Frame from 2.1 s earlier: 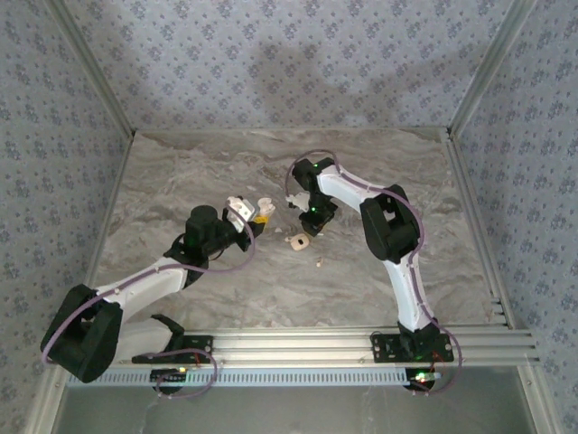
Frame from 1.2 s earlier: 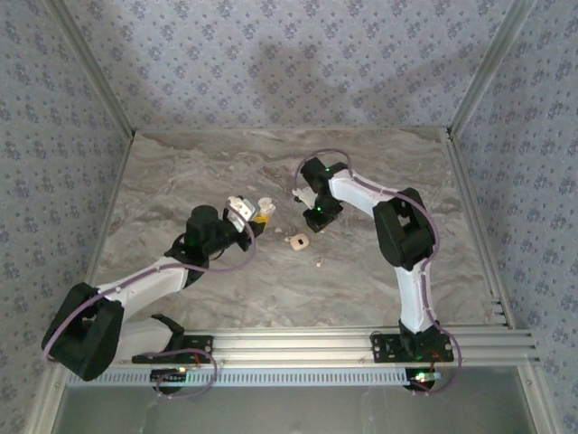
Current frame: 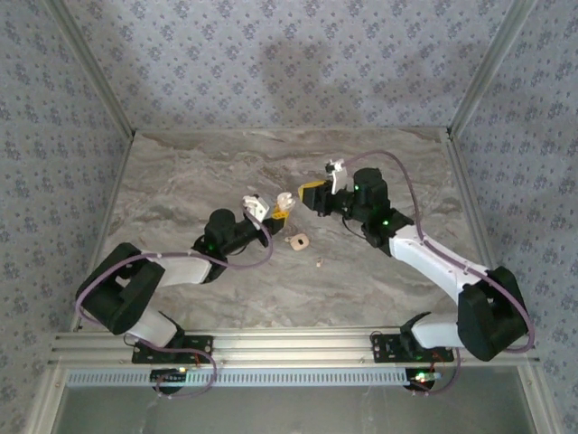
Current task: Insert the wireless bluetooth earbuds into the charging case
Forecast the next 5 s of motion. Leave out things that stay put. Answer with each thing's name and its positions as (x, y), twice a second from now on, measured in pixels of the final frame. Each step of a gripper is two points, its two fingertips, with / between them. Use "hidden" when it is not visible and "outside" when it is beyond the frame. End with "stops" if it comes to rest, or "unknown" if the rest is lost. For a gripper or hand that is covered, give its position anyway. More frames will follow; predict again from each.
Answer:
robot's right gripper: (300, 190)/(304, 188) (287, 193)/(291, 191) (286, 193)/(290, 191) (286, 193)/(291, 191) (285, 194)/(290, 191) (284, 194)/(292, 190) (282, 193)/(292, 188) (290, 197)/(301, 188) (293, 211)/(301, 196) (292, 214)/(298, 200) (293, 211)/(297, 200)

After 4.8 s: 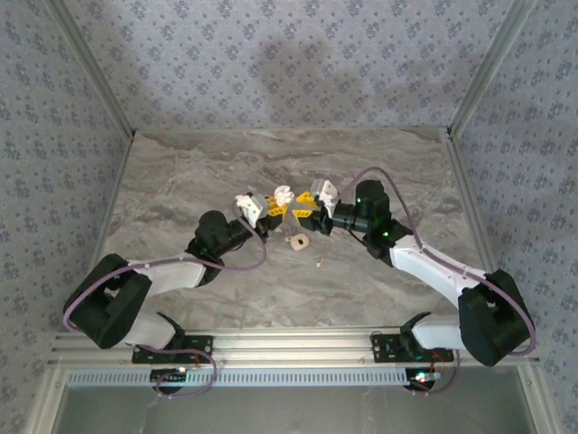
white round charging case: (284, 195) (284, 196) (284, 196) (284, 196) (284, 196) (283, 196) (283, 196) (285, 202) (288, 209) (290, 214) (290, 217)
white earbud: (290, 195) (290, 196) (290, 196) (290, 196) (290, 196) (290, 195) hidden hidden hidden (294, 215) hidden
robot's left gripper: (282, 202)/(286, 206) (283, 203)/(286, 206) (284, 203)/(287, 207) (284, 203)/(287, 207) (283, 203)/(286, 206) (283, 202)/(286, 206) (283, 202)/(286, 206) (282, 202)/(285, 206) (284, 212)/(286, 217) (286, 220)/(288, 225) (286, 221)/(287, 226)
robot's right gripper: (293, 212)/(298, 201) (292, 209)/(296, 198) (291, 206)/(294, 196) (290, 209)/(293, 199) (289, 210)/(292, 201) (287, 213)/(290, 203) (284, 211)/(287, 201) (282, 213)/(286, 201) (300, 214)/(310, 187) (299, 228)/(303, 194) (292, 238)/(290, 207)

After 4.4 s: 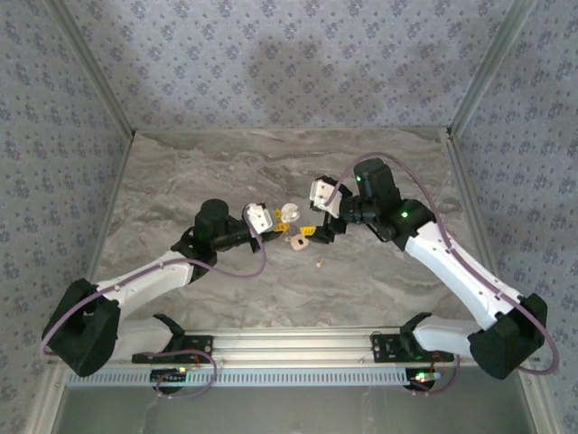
white round charging case: (290, 213) (290, 217) (291, 220) (291, 222) (292, 220) (294, 219) (302, 222) (336, 221) (350, 227) (355, 231) (356, 232)
robot's left gripper: (286, 218)/(288, 223) (286, 221)/(288, 226) (286, 222)/(288, 227) (286, 221)/(288, 226) (289, 219)/(290, 224) (290, 219)/(292, 225) (285, 207)/(293, 229) (264, 205)/(287, 224) (256, 219)/(281, 231) stops
robot's right gripper: (302, 228)/(309, 194) (293, 234)/(292, 202) (291, 239)/(288, 210) (303, 244)/(302, 220) (304, 227)/(304, 207) (295, 226)/(293, 215) (299, 227)/(298, 220) (333, 222)/(336, 217) (350, 227)/(354, 224) (353, 230)/(358, 227) (356, 233)/(364, 228)

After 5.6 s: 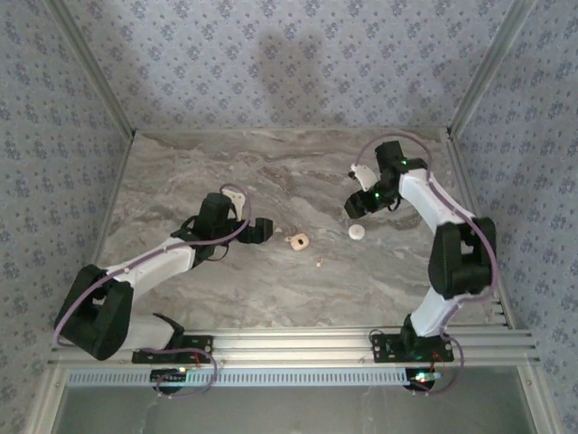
pink charging case: (299, 241) (299, 241) (299, 241) (299, 241) (299, 241) (299, 241) (301, 241) hidden (294, 211) (284, 213) (283, 213)
robot's left gripper: (244, 221)/(270, 224) (230, 220)/(258, 215) (223, 212)/(251, 203) (220, 209)/(247, 197) (214, 212)/(241, 198) (211, 212)/(238, 199) (211, 212)/(238, 198) (227, 206)/(247, 196) (261, 199)/(274, 195) (272, 208)/(283, 207) (278, 212)/(286, 212)
robot's right gripper: (349, 213)/(363, 207) (315, 222)/(334, 215) (298, 238)/(320, 231) (296, 248)/(317, 238) (292, 248)/(312, 237) (291, 247)/(311, 236) (294, 246)/(308, 240) (297, 229)/(311, 223) (288, 215)/(298, 202) (281, 220)/(289, 204) (278, 219)/(286, 203)

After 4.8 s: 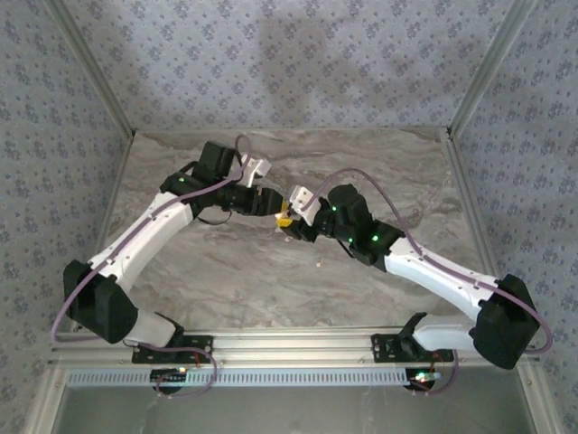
pink charging case: (284, 213) (282, 213) (284, 226) (311, 248) (319, 250) (319, 250) (320, 252) hidden (305, 198) (295, 196) (292, 197)
robot's left gripper: (275, 208)/(286, 208) (278, 213)/(284, 213) (278, 215)/(283, 220) (276, 217)/(280, 223) (257, 228)/(267, 232) (244, 230)/(256, 232) (239, 229)/(251, 230) (239, 224)/(251, 225) (262, 199)/(275, 198) (278, 202)/(289, 202) (283, 201)/(292, 201)
robot's right gripper: (279, 220)/(288, 204) (277, 219)/(286, 203) (300, 216)/(311, 191) (304, 219)/(311, 202) (312, 236)/(331, 231) (306, 245)/(328, 241) (311, 254)/(329, 250) (313, 248)/(325, 245) (299, 207)/(308, 198) (289, 204)/(295, 192) (286, 208)/(291, 195)

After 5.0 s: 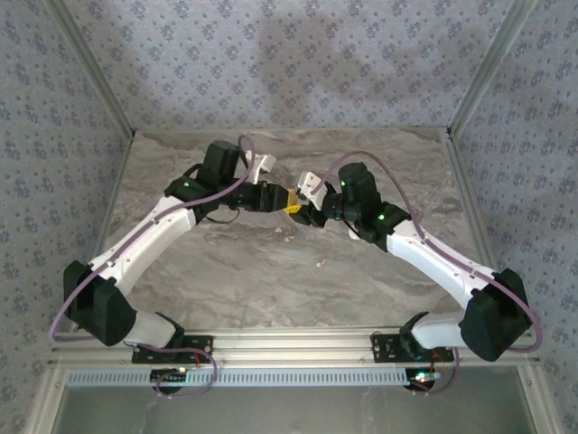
pink charging case: (292, 197) (290, 200) hidden hidden hidden hidden (263, 258) stops
robot's left gripper: (283, 201)/(292, 201) (284, 201)/(289, 202) (257, 209)/(262, 210) (244, 228)/(249, 231) (255, 244)/(258, 247) (259, 251)/(267, 260) (259, 248)/(278, 258) (247, 249)/(270, 249) (252, 252)/(272, 256) (256, 253)/(276, 259) (252, 259)/(269, 262)
robot's right gripper: (286, 208)/(291, 195) (285, 210)/(291, 195) (301, 211)/(316, 192) (340, 194)/(361, 191) (347, 196)/(368, 195) (351, 199)/(372, 199) (352, 200)/(372, 200) (350, 202)/(370, 203) stops

